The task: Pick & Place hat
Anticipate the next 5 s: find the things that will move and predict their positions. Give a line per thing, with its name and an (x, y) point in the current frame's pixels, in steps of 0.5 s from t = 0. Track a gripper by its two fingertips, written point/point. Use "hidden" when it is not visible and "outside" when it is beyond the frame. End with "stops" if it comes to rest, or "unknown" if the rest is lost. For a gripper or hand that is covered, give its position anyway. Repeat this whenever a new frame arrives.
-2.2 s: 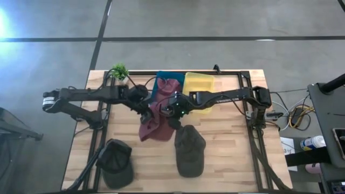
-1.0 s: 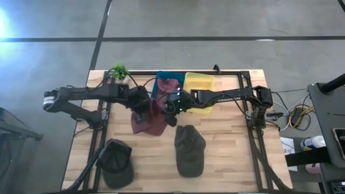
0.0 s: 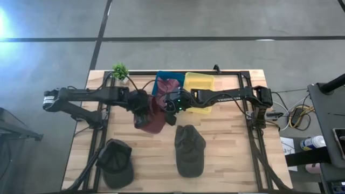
maroon baseball cap: (149, 115) (147, 111) (149, 113) (150, 113) (150, 114) (150, 114) (150, 113) (150, 112) (155, 118) (161, 126) (167, 133)
robot's left gripper: (147, 110)/(148, 112) (144, 111)/(144, 113) (130, 98)/(131, 100) (134, 100)/(136, 104) (134, 105)/(136, 110) (137, 106)/(139, 112) (140, 108)/(141, 110) (140, 102)/(140, 102) (142, 103)/(142, 103) (153, 120)/(153, 120) (166, 135)/(165, 135)
robot's right gripper: (161, 111)/(161, 111) (160, 106)/(160, 106) (162, 106)/(162, 106) (164, 107)/(164, 107) (164, 108)/(164, 108) (163, 108)/(163, 108) (163, 108)/(163, 108) (164, 109)/(165, 106) (175, 105)/(176, 96) (178, 107)/(176, 98) (183, 110)/(180, 102)

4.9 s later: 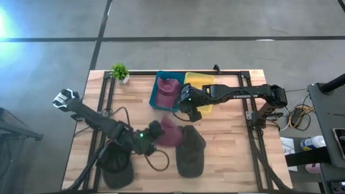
dark grey baseball cap: (190, 151) (194, 153) (198, 152) stops
robot's left gripper: (165, 133)/(165, 133) (166, 136)/(165, 136) (159, 119)/(159, 124) (149, 126)/(149, 132) (137, 123)/(135, 129) (144, 133)/(148, 137) (139, 126)/(143, 126) (141, 130)/(144, 128) (147, 130)/(150, 127) (153, 131)/(155, 129) (160, 131)/(162, 129)
robot's right gripper: (182, 109)/(180, 101) (181, 118)/(177, 111) (179, 115)/(176, 108) (180, 109)/(177, 101) (180, 108)/(177, 101) (183, 114)/(181, 107) (185, 122)/(185, 116) stops

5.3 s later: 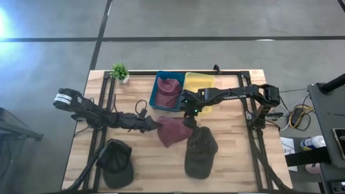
maroon baseball cap: (175, 130) (176, 132) (163, 120) (161, 105) (164, 92) (161, 96) (163, 94) (166, 91) (167, 91) stops
robot's left gripper: (162, 126)/(163, 125) (169, 125)/(169, 125) (165, 113)/(165, 114) (163, 87)/(163, 88) (163, 85)/(162, 85) (159, 85)/(159, 85) (163, 77)/(163, 78) (163, 80)/(163, 80) (162, 83)/(161, 83) (165, 88)/(165, 88) (174, 80)/(174, 81)
robot's right gripper: (183, 124)/(184, 118) (184, 119)/(185, 113) (192, 101)/(194, 94) (195, 103)/(196, 96) (196, 103)/(198, 97) (194, 101)/(196, 94) (195, 103)/(197, 96) stops

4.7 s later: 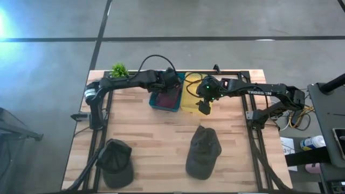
robot's left gripper: (167, 85)/(167, 86) (172, 77)/(171, 78) (170, 74)/(168, 77) (161, 72)/(162, 76) (156, 73)/(158, 76) (161, 74)/(162, 77) (156, 65)/(158, 68) (152, 77)/(154, 80) (154, 94)/(155, 97) (133, 112)/(134, 115) (120, 124)/(121, 128)
robot's right gripper: (196, 105)/(198, 98) (196, 105)/(198, 98) (195, 104)/(197, 98) (190, 91)/(193, 85) (180, 86)/(182, 81) (178, 87)/(180, 81) (183, 81)/(185, 75) (171, 78)/(174, 73) (170, 78)/(172, 74) (175, 73)/(179, 65) (175, 106)/(178, 100)

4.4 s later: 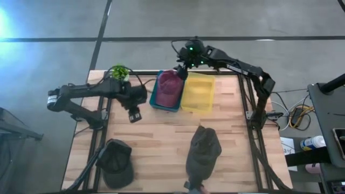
dark grey baseball cap: (116, 164) (116, 164) (117, 164) (117, 164) (125, 160) (132, 157) (140, 154) (142, 154) (146, 155) (147, 150) (149, 145)
robot's left gripper: (136, 109)/(138, 112) (123, 121)/(124, 125) (113, 148)/(114, 153) (126, 159)/(126, 164) (152, 144)/(152, 149) (127, 120)/(128, 124) (127, 123)/(128, 127) (134, 135)/(135, 138) (141, 138)/(142, 142) (147, 139)/(148, 142) (152, 139)/(154, 143)
robot's right gripper: (173, 70)/(176, 63) (175, 97)/(178, 90) (170, 141)/(173, 134) (169, 151)/(173, 144) (174, 152)/(178, 146) (164, 154)/(168, 149) (154, 159)/(158, 154) (154, 159)/(158, 155) (156, 154)/(157, 154) (156, 143)/(156, 143) (161, 143)/(161, 143)

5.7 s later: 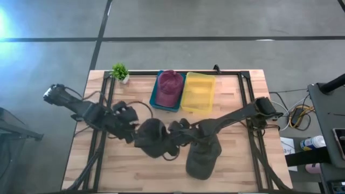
dark grey baseball cap: (153, 138) (161, 132) (165, 125) (166, 126) (167, 132) (169, 138) (169, 139) (170, 140) (173, 139) (176, 139) (178, 138)
robot's left gripper: (139, 120)/(141, 124) (146, 121)/(147, 125) (155, 122)/(156, 126) (151, 134)/(152, 137) (152, 135)/(153, 138) (153, 139)/(153, 142) (154, 143)/(155, 146) (163, 146)/(164, 149) (169, 140)/(170, 144) (158, 143)/(158, 147) (141, 158)/(141, 162)
robot's right gripper: (167, 137)/(167, 137) (173, 133)/(173, 133) (175, 125)/(175, 125) (177, 129)/(177, 129) (170, 136)/(171, 135) (177, 139)/(182, 134) (177, 145)/(183, 139) (179, 152)/(184, 147) (174, 158)/(177, 152) (175, 152)/(180, 146) (169, 150)/(174, 145)

